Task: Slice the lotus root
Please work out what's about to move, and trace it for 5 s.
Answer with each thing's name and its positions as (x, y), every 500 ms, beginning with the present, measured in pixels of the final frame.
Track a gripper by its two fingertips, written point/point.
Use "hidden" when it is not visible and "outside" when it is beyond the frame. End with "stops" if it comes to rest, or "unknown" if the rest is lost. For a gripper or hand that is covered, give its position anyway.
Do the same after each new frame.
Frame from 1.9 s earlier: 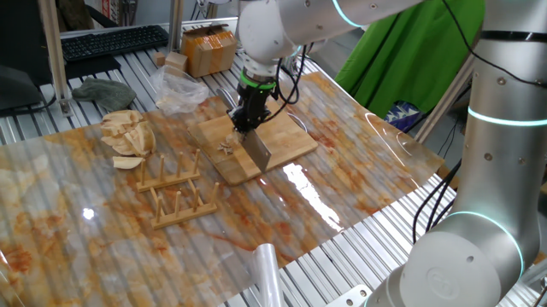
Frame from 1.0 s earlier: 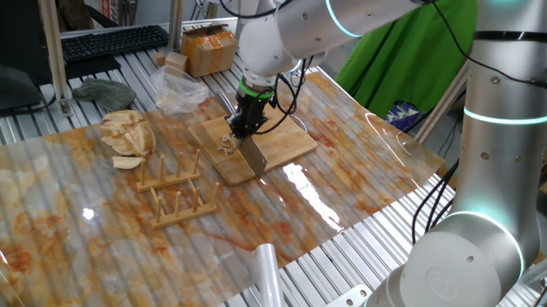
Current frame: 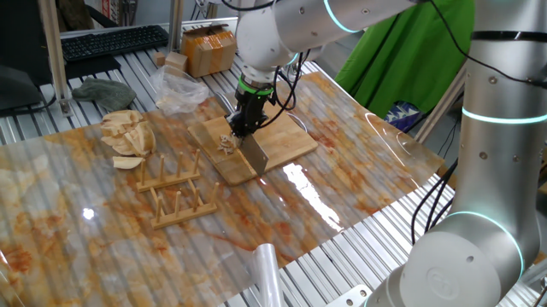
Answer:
steel cleaver: (247, 142) (246, 142) (245, 142) (245, 142) (249, 139) (252, 136) (255, 134) (254, 133) (254, 132) (250, 138) (245, 142)
gripper: (239, 144)/(239, 143) (239, 145)/(239, 145) (238, 144)/(239, 144) (239, 142)/(240, 142) (242, 137)/(242, 137) (248, 136)/(248, 135) (248, 135)/(248, 135) (248, 134)/(248, 134) (246, 132)/(247, 132) (244, 136)/(244, 136) (240, 143)/(241, 143)

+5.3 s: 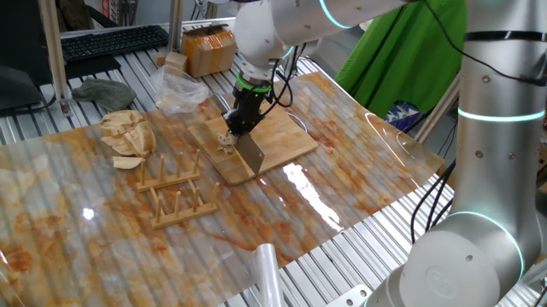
steel cleaver: (243, 142) (246, 137) (251, 132) (252, 131) (251, 133) (250, 135) (247, 137) (243, 138) (247, 133) (252, 128) (254, 127)
gripper: (236, 142)/(236, 142) (239, 138)/(239, 138) (244, 134)/(244, 133) (247, 132)/(247, 132) (247, 131)/(247, 131) (244, 135)/(244, 135) (238, 141)/(239, 140) (237, 140)/(238, 140) (240, 134)/(241, 134) (247, 130)/(247, 130) (247, 129)/(247, 129)

